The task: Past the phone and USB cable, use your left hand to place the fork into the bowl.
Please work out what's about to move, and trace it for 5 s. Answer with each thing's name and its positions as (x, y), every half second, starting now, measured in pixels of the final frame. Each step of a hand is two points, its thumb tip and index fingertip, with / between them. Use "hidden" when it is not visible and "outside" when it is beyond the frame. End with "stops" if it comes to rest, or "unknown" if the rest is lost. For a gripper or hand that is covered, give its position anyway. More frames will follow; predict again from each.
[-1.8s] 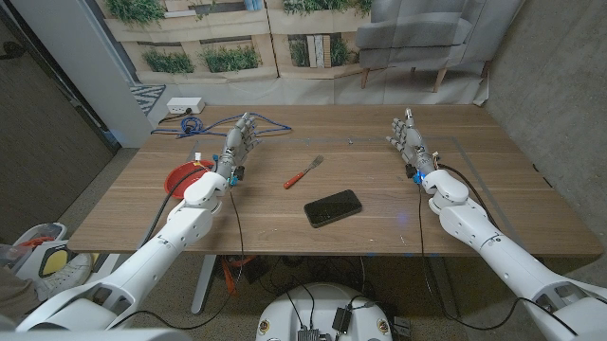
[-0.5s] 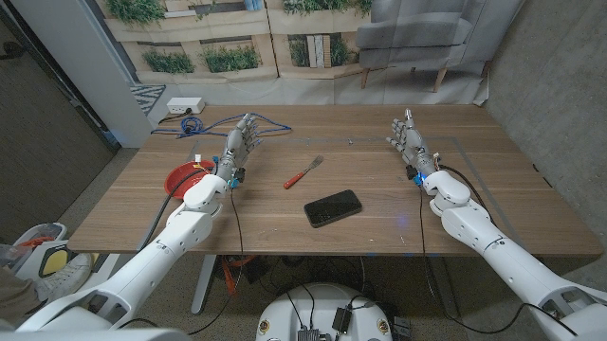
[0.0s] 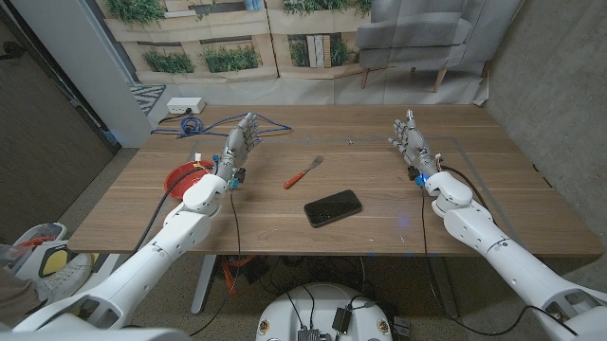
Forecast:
left hand: (250, 113)/(256, 117) (251, 112)/(256, 117) (254, 113)/(255, 117) (258, 115)/(252, 115) (261, 118)/(251, 113) (265, 119)/(253, 112) (272, 120)/(259, 111) (280, 122)/(265, 111) (283, 124)/(267, 112) (287, 126)/(269, 112) (289, 129)/(272, 114)
right hand: (410, 110)/(396, 120) (409, 108)/(396, 118) (406, 106)/(394, 116) (403, 104)/(391, 113) (400, 102)/(390, 112) (400, 102)/(390, 111) (403, 100)/(392, 108) (405, 97)/(394, 105) (404, 93)/(394, 102) (403, 90)/(393, 99) (402, 87)/(392, 96)

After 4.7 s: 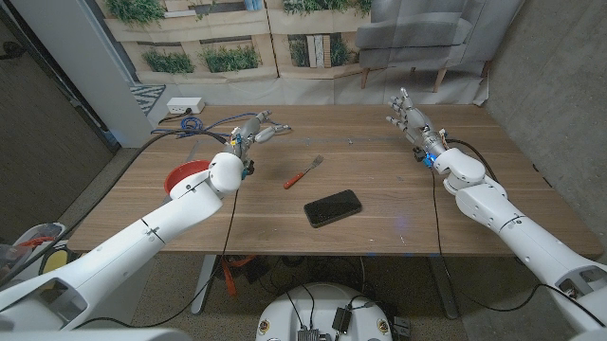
left hand: (288, 127)/(270, 113) (290, 130)/(272, 115) (292, 133)/(275, 116) (293, 136)/(275, 119) (294, 139)/(274, 123) (295, 142)/(273, 126) (297, 146)/(275, 129) (298, 149)/(278, 130) (299, 151)/(282, 132) (300, 153)/(286, 134) (302, 157)/(289, 137)

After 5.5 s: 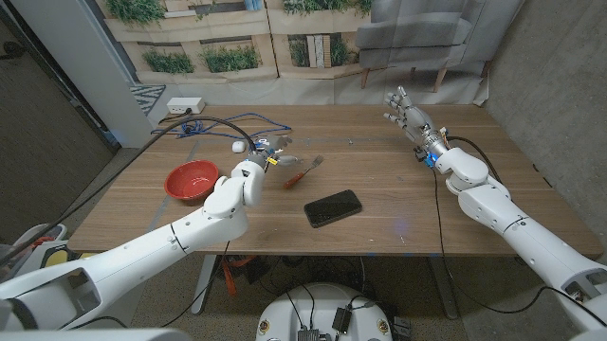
left hand: (303, 161)/(291, 140) (305, 164)/(294, 143) (306, 166)/(296, 147) (306, 168)/(297, 150) (307, 170)/(298, 153) (308, 174)/(301, 157) (306, 178)/(300, 161) (304, 182)/(299, 164) stops
right hand: (399, 86)/(388, 94) (401, 88)/(389, 95) (403, 88)/(392, 95) (404, 88)/(393, 94) (404, 87)/(394, 93) (405, 86)/(395, 93) (406, 88)/(395, 94) (406, 89)/(395, 95) (409, 89)/(397, 96) stops

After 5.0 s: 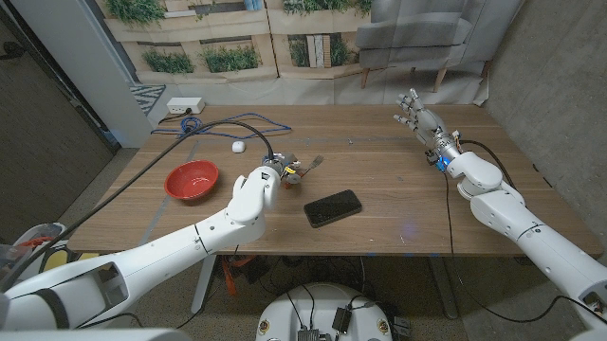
left hand: (300, 183)/(299, 169) (299, 184)/(300, 169) (298, 184)/(301, 171) (298, 184)/(301, 172) (297, 185)/(301, 173) (296, 185)/(300, 173) (294, 185)/(299, 173) (293, 184)/(299, 171) (294, 180)/(300, 168) (297, 174)/(302, 161) (297, 170)/(302, 156)

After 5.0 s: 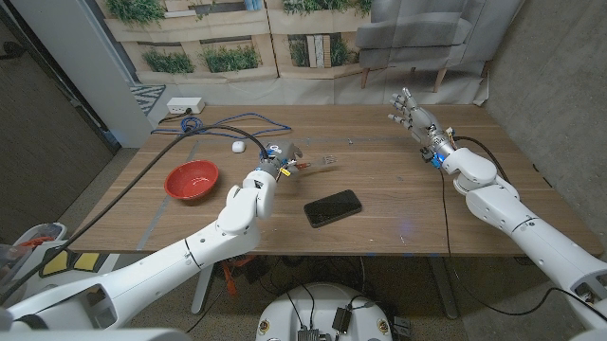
fork with red handle: (308, 165) (307, 158) (302, 154) (294, 152) (287, 150) (281, 148) (275, 145) (269, 143) (263, 143) (256, 143) (249, 143)
left hand: (297, 170)/(302, 156) (294, 164)/(298, 150) (287, 161)/(291, 147) (280, 159)/(283, 144) (274, 158)/(277, 142) (268, 157)/(270, 140) (263, 156)/(264, 137) (257, 154)/(258, 135) (250, 155)/(251, 136) (243, 156)/(244, 137) (237, 157)/(238, 137)
right hand: (404, 88)/(394, 95) (405, 87)/(394, 94) (404, 87)/(394, 94) (402, 86)/(391, 93) (399, 85)/(389, 92) (396, 84)/(387, 90) (395, 85)/(385, 92) stops

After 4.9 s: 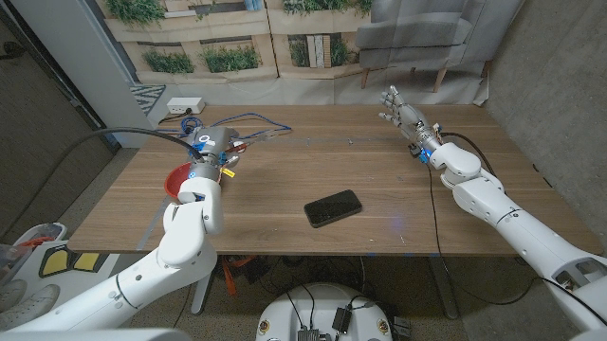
fork with red handle: (250, 143) (243, 144) (235, 144) (228, 145) (222, 147) (216, 149) (209, 152) (202, 157) (195, 161) (189, 164) (185, 165)
left hand: (238, 157)/(239, 137) (233, 157)/(232, 137) (229, 157)/(225, 137) (224, 156)/(218, 137) (218, 157)/(212, 138) (212, 159)/(206, 140) (207, 161)/(200, 144) (201, 165)/(193, 148) (197, 168)/(188, 151) (193, 171)/(183, 153) (190, 174)/(178, 154)

